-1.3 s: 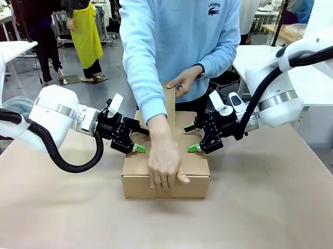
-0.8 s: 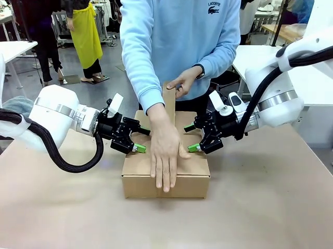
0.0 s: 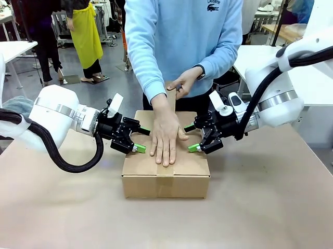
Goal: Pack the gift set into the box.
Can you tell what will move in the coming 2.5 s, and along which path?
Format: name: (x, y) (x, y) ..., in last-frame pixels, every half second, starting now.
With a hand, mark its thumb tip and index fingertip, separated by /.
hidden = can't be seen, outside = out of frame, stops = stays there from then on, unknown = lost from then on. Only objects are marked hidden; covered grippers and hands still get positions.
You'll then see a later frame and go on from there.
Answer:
brown packing tape strip: (166, 142) (166, 144) (166, 146) (166, 148) (166, 151) (166, 152)
hand on the left: (188, 138)/(172, 163) (187, 129)/(171, 153) (187, 120)/(171, 144) (187, 112)/(171, 134) (183, 99)/(171, 118) (181, 111)/(172, 122)
hand on the right: (168, 89)/(175, 99) (169, 92)/(175, 101) (169, 94)/(175, 102) (171, 102)/(176, 109) (173, 104)/(176, 111) (188, 107)/(195, 113)

